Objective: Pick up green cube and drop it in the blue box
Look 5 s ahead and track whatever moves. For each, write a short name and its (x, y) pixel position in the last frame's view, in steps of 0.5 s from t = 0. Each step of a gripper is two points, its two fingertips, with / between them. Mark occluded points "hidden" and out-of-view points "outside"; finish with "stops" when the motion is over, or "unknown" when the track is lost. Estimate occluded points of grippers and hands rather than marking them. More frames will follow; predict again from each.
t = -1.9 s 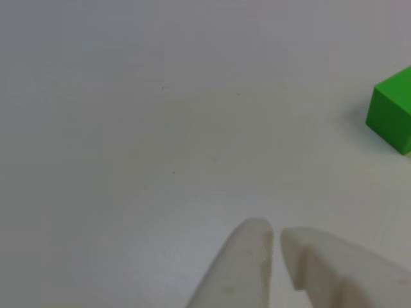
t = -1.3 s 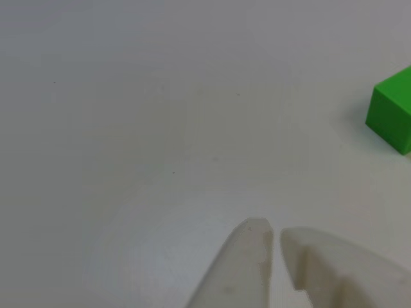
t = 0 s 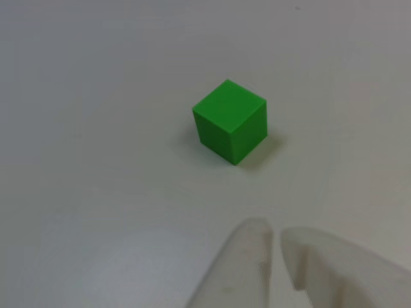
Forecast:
green cube: (231, 121) (229, 139) (228, 157) (227, 199) (227, 244) (237, 257) (259, 235) (287, 213) (319, 192) (363, 157) (401, 207)
white robot gripper: (262, 221)/(287, 231) (262, 221)/(287, 231) (262, 221)/(287, 231) (262, 221)/(287, 231) (262, 221)/(291, 230) (262, 221)/(364, 227) (262, 221)/(410, 231) (262, 221)/(410, 234) stops

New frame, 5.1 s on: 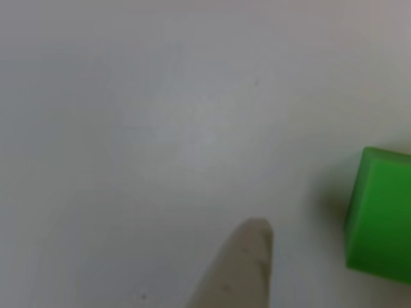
green cube: (408, 217) (387, 230) (379, 233) (371, 235) (337, 244) stops
white robot gripper: (262, 221)/(410, 234) (262, 221)/(410, 234) (262, 221)/(410, 234) (262, 221)/(410, 229) (262, 221)/(409, 221) stops

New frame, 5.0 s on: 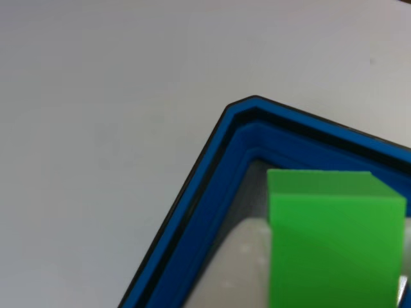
green cube: (335, 245) (335, 245) (335, 245) (335, 245) (215, 235) (215, 235) (231, 260) (232, 210) (230, 159) (228, 113) (248, 50)
white robot gripper: (262, 221)/(407, 221) (262, 221)/(407, 221) (262, 221)/(407, 221) (262, 221)/(407, 221) (262, 221)/(408, 220) (262, 221)/(410, 226) (262, 221)/(410, 226) (262, 221)/(410, 226) (262, 221)/(368, 226) (262, 221)/(315, 227) (262, 221)/(315, 227)

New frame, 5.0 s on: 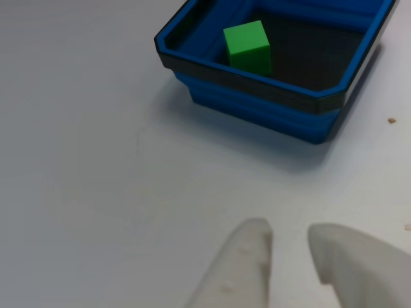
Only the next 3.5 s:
green cube: (248, 50) (262, 10) hidden hidden hidden hidden hidden hidden

